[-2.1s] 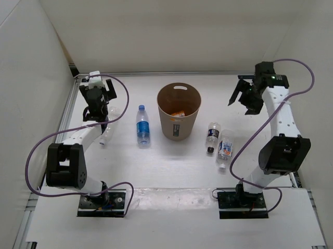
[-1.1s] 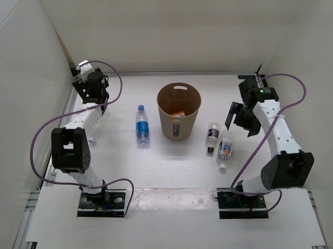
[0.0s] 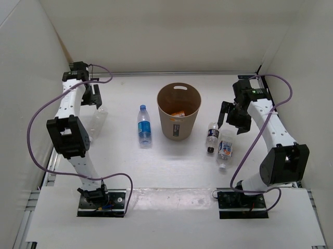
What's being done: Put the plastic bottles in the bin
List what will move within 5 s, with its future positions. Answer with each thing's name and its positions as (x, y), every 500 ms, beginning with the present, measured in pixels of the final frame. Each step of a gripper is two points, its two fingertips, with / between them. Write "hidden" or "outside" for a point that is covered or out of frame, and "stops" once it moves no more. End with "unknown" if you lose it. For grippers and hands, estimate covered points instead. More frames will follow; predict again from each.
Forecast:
clear unlabeled bottle: (97, 123) (94, 125) (94, 124) (96, 123) (97, 123) (101, 125) (103, 104) (120, 58) (156, 36) (179, 63) (184, 101)
robot's left gripper: (79, 111)/(97, 108) (91, 121)/(107, 119) (91, 117)/(108, 116) (83, 116)/(99, 114) (90, 116)/(104, 114) (99, 123)/(111, 119) (103, 113)/(113, 109) (104, 50)/(115, 46) (160, 18)/(171, 19) (175, 65)/(185, 65) (162, 55)/(176, 55)
robot's right gripper: (220, 128)/(237, 133) (223, 130)/(240, 136) (224, 131)/(241, 137) (231, 132)/(247, 139) (231, 133)/(247, 141) (231, 130)/(248, 137) (230, 129)/(247, 137) (224, 131)/(241, 137) (221, 136)/(238, 141) (220, 138)/(238, 142) (226, 141)/(242, 148)

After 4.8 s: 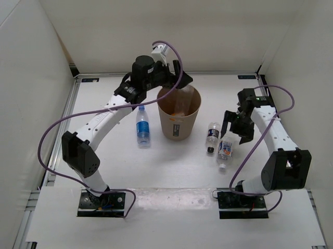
clear unlabeled bottle: (184, 100) (184, 104) (184, 106) (184, 106) (184, 106) (184, 106) (184, 106) (178, 102) stops
bottle with blue-orange label and white cap: (225, 149) (225, 149) (225, 149) (232, 148) (242, 120) (219, 100) (190, 87) (175, 102) (170, 108) stops
robot's left gripper: (177, 77)/(191, 78) (116, 33)/(132, 29) (117, 78)/(132, 75) (103, 88)/(118, 82) (102, 101)/(116, 94) (104, 104)/(118, 97) (110, 103)/(123, 97) (122, 106)/(135, 102) (138, 118)/(151, 116) (137, 124)/(150, 122) (139, 129)/(150, 127)
robot's right gripper: (222, 138)/(239, 143) (228, 143)/(243, 152) (222, 138)/(237, 145) (228, 142)/(239, 148) (243, 107)/(255, 115) (228, 70)/(241, 75) (185, 70)/(198, 69) (197, 64)/(215, 64) (214, 70)/(232, 74) (225, 72)/(242, 78) (229, 73)/(244, 81)

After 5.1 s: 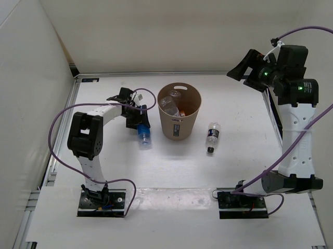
blue-label bottle with blue cap: (144, 128) (126, 69) (152, 31) (179, 69) (184, 90) (185, 93) (185, 93) (185, 93) (186, 94) (188, 96) (188, 97)
small bottle with black label and cap: (212, 137) (212, 137) (212, 137) (212, 137) (212, 137) (212, 137) (211, 133) (219, 116) (212, 81) (184, 96) (187, 108)
robot's left gripper: (139, 129)/(150, 127) (123, 73)/(133, 70) (153, 36)/(162, 35) (177, 73)/(184, 72) (176, 76)/(186, 77) (154, 63)/(170, 68) (125, 83)/(144, 89) (119, 91)/(138, 96) (117, 109)/(136, 113) (117, 112)/(136, 115) (117, 114)/(135, 117)
robot's right gripper: (229, 73)/(244, 81) (229, 75)/(243, 84) (222, 84)/(236, 94) (221, 96)/(235, 107) (218, 106)/(232, 117) (210, 119)/(223, 129) (205, 129)/(214, 135) (216, 114)/(225, 121) (208, 62)/(220, 67) (173, 84)/(190, 83) (206, 63)/(224, 68)

